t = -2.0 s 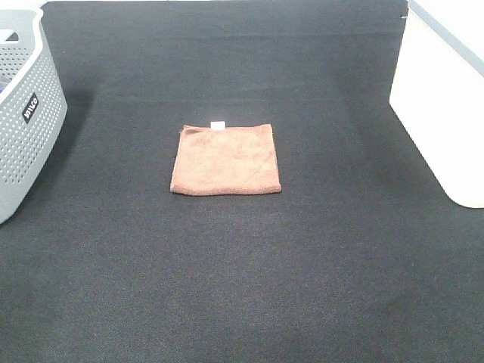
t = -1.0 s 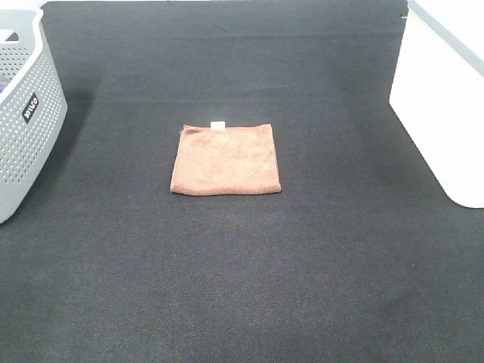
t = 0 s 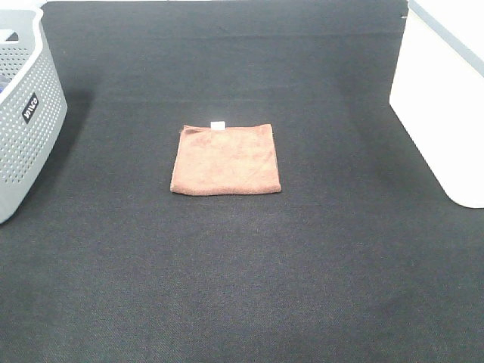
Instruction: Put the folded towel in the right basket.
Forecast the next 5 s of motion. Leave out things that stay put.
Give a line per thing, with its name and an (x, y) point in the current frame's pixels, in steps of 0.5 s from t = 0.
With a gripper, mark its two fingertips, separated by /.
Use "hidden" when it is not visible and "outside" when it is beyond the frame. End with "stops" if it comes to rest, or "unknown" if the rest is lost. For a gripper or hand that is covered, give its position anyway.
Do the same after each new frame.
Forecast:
black robot gripper: outside outside outside outside outside outside (404, 54)/(455, 61) (331, 85)/(376, 89) (272, 122)/(311, 133) (259, 151)/(295, 161) (249, 159)/(284, 168)

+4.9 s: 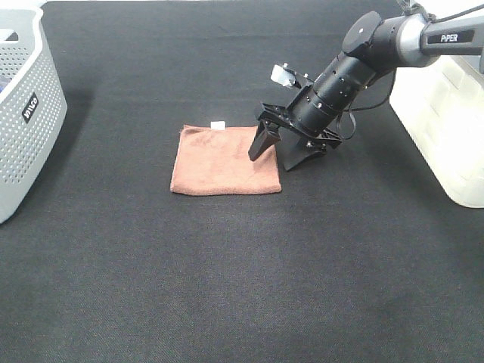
folded orange towel: (226, 160) (226, 160) (224, 160) (237, 146) (306, 77) (382, 34) (447, 42) hidden hidden hidden hidden
black robot gripper: (252, 160)/(287, 169) (243, 157)/(276, 164) (247, 157)/(261, 158) (254, 124)/(258, 124) outside outside outside outside outside outside outside

